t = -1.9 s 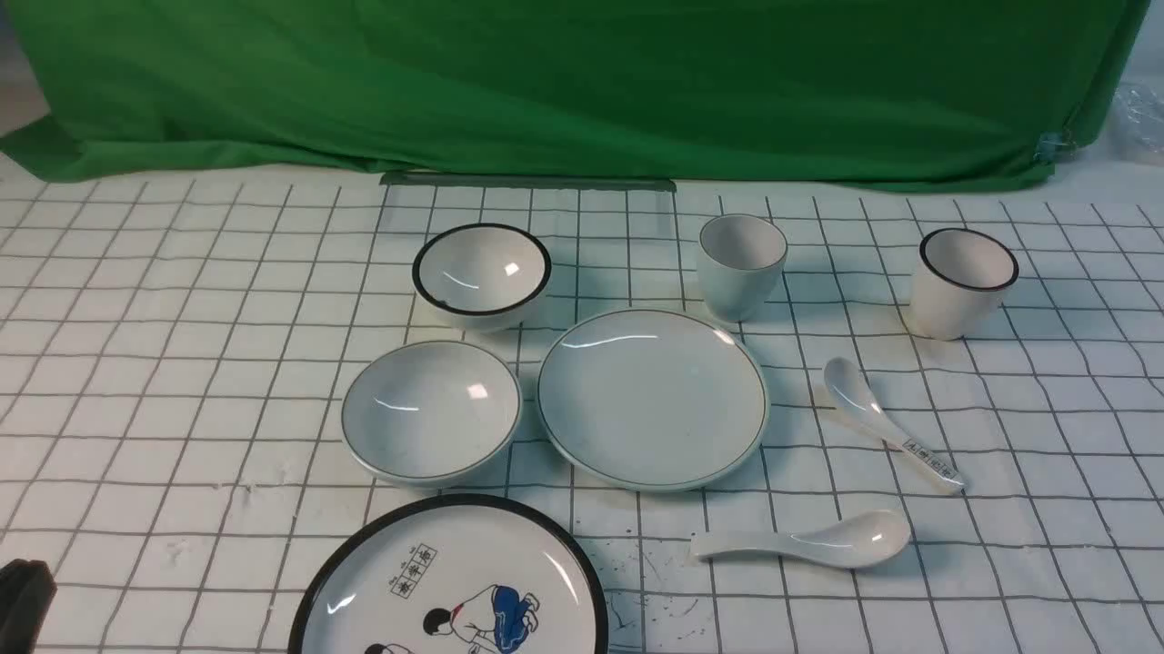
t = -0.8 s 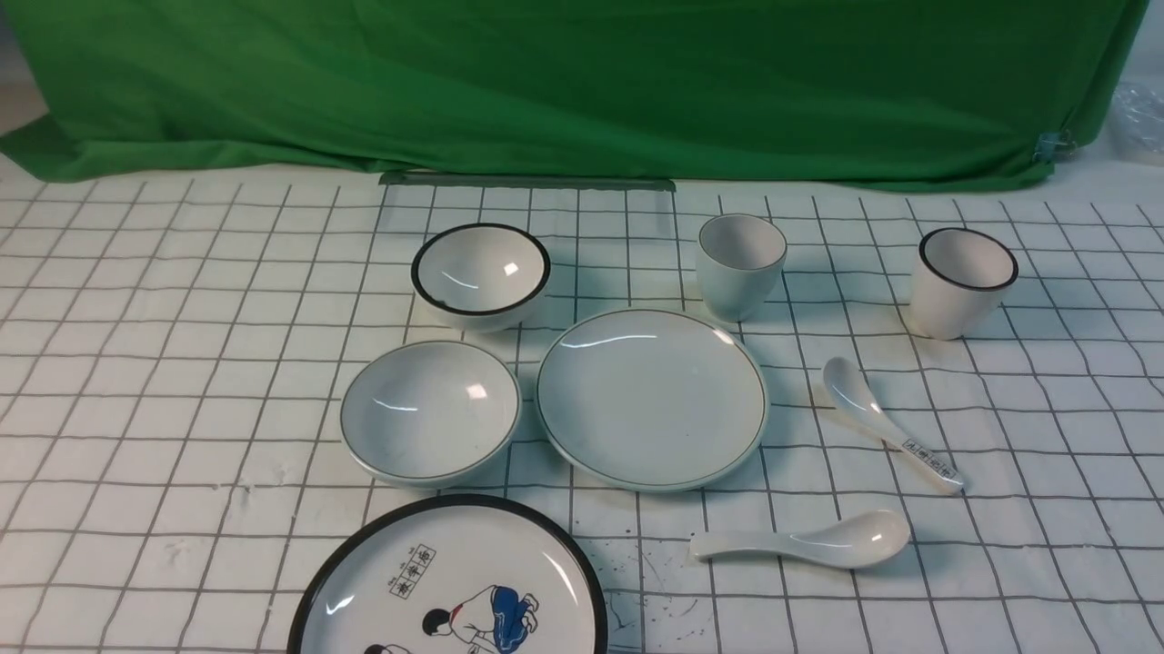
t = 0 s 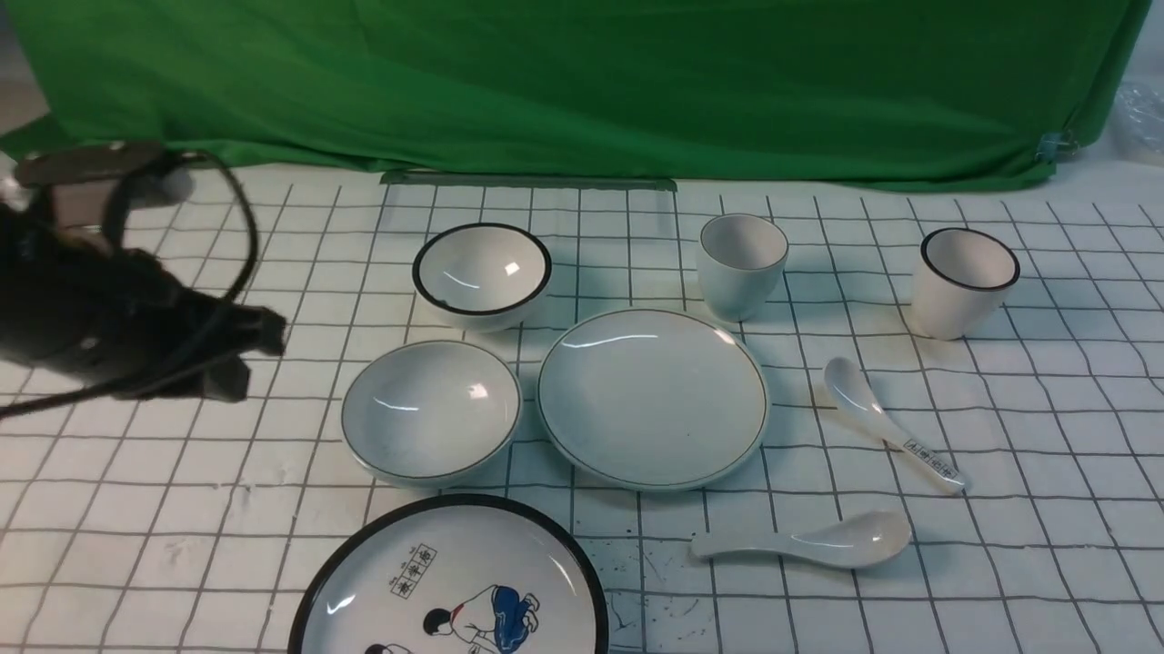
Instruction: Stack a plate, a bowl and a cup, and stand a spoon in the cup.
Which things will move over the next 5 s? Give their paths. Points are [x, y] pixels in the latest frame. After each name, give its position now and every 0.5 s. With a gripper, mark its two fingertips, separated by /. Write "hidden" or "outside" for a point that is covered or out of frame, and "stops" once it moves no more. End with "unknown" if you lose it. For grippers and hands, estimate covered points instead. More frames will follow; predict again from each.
pale bowl with thin rim: [431, 412] [431, 412] [457, 387] [549, 355] [650, 362] [660, 369] stops
pale cup with thin rim: [742, 267] [742, 267] [742, 267] [742, 267] [742, 267] [742, 267] [737, 265] [738, 226] [671, 318] [657, 347] [657, 347]
robot's left gripper: [252, 375]/[252, 375] [332, 379]/[370, 383] [363, 419]/[379, 420] [485, 323]/[491, 322] [595, 362]/[600, 362] [582, 357]/[620, 353] [501, 226]/[505, 227] [416, 128]/[417, 128] [378, 232]/[379, 232] [377, 237]/[378, 237] [383, 221]/[383, 221]
robot's right gripper: outside [1095, 547]/[1103, 547] [1078, 481]/[1090, 479] [1070, 468]/[1085, 466] [998, 313]/[1012, 311] [842, 173]/[895, 169] [753, 247]/[792, 248] [787, 180]/[798, 179] [679, 302]/[689, 297] [671, 323]/[706, 304] [819, 345]/[867, 301]

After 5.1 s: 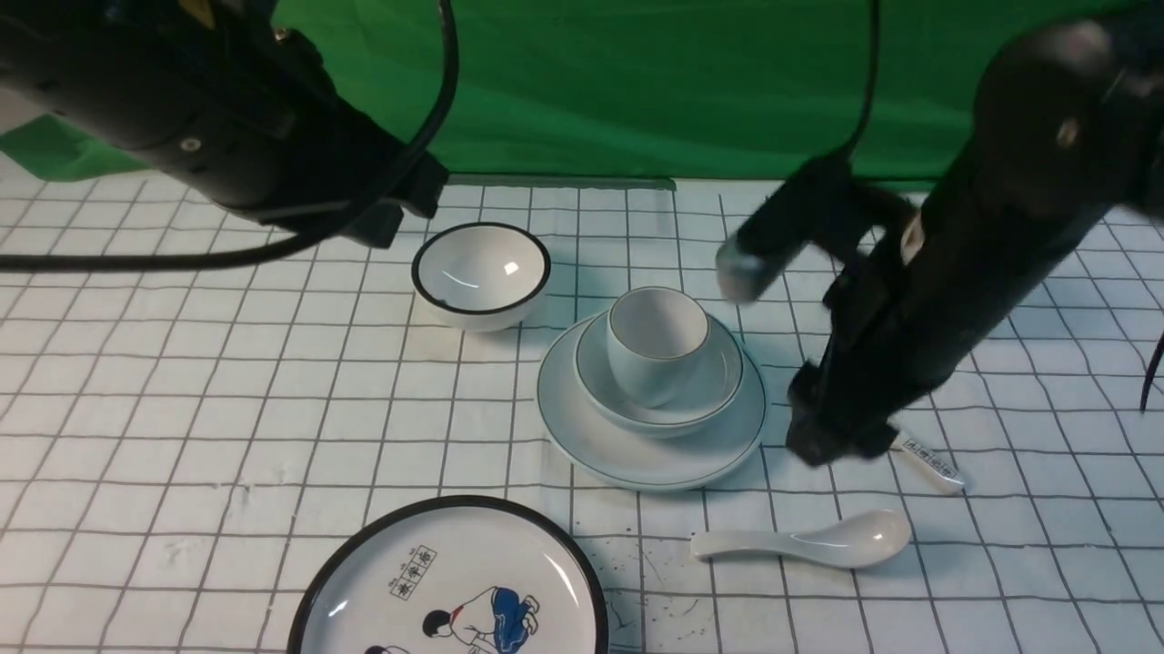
plain white ceramic spoon: [809, 541] [809, 541] [729, 331] [698, 303] [667, 276] [649, 285] [642, 298] stops
robot's left gripper: [383, 221]/[384, 221] [388, 214]/[388, 214] [388, 215]/[388, 215] [377, 220]/[378, 221] [377, 215]/[377, 215] [379, 209]/[379, 209] [323, 132]/[324, 132] [25, 255]/[26, 255] outside outside outside
robot's right gripper: [800, 437]/[842, 381] [708, 573]/[736, 506] [654, 272]/[675, 252] [577, 134]/[602, 121] [607, 189]/[631, 176] [607, 211]/[644, 191] [814, 128]/[824, 121] outside outside stops

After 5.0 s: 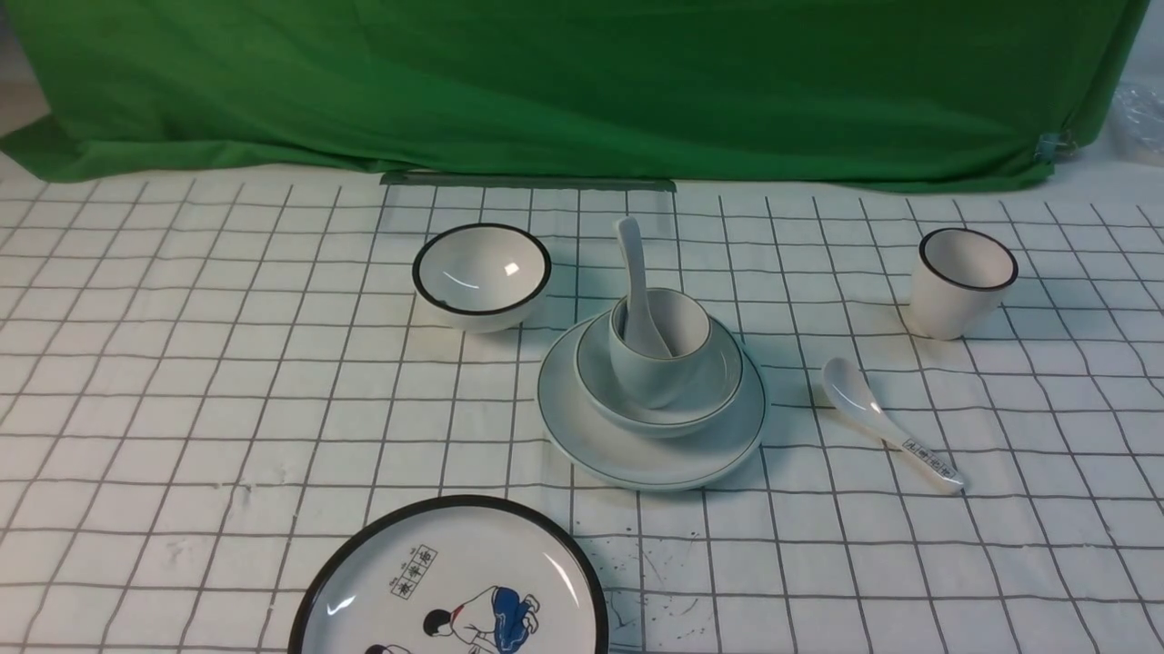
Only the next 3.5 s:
robot's left gripper: outside [0, 569]/[1, 569] stops

